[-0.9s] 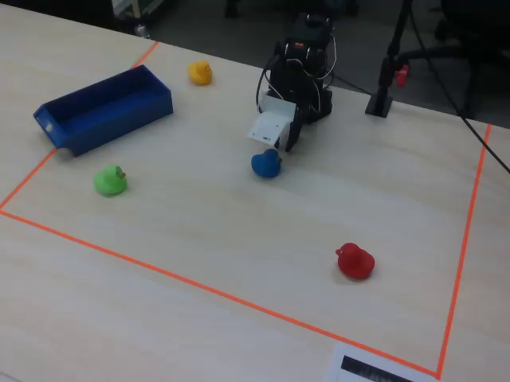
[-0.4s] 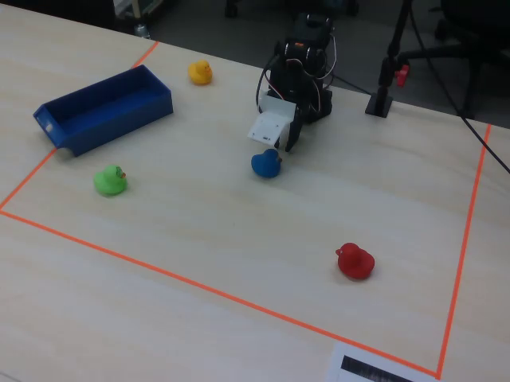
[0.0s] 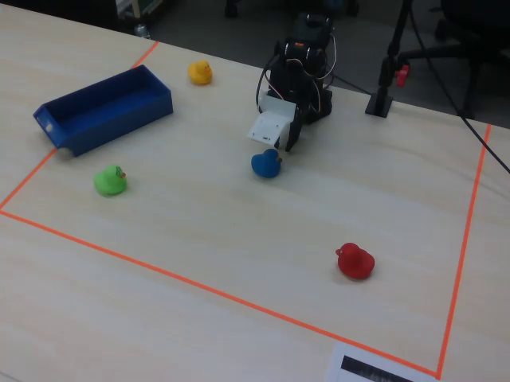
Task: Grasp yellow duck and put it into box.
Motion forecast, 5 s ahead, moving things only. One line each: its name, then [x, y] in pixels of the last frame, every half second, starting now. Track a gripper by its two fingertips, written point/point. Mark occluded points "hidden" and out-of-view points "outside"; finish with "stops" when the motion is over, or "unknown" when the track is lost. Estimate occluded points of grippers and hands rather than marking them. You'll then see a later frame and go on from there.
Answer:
black robot gripper: [277, 148]/[287, 151] [277, 148]/[287, 151] [277, 148]/[287, 151] [277, 148]/[287, 151] [276, 148]/[286, 151] [276, 148]/[284, 150] [264, 136]/[270, 137] [246, 118]/[252, 119] outside outside [191, 53]/[230, 53]

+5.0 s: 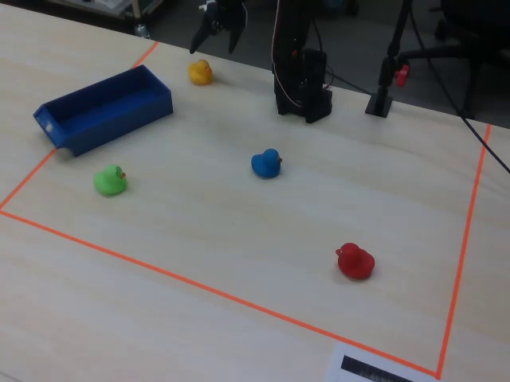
yellow rubber duck: [200, 73] [200, 73] [202, 71] [198, 64] [175, 40] [136, 37] [102, 74] [103, 112] stops
black robot gripper: [191, 53]/[230, 53] [187, 62]/[224, 59] [190, 70]/[218, 64] [188, 70]/[208, 63] [165, 44]/[186, 37] [127, 42]/[142, 33] [93, 79]/[107, 69] [102, 108]/[119, 95] [146, 93]/[154, 87] [220, 117]/[226, 116] [281, 148]/[289, 150]

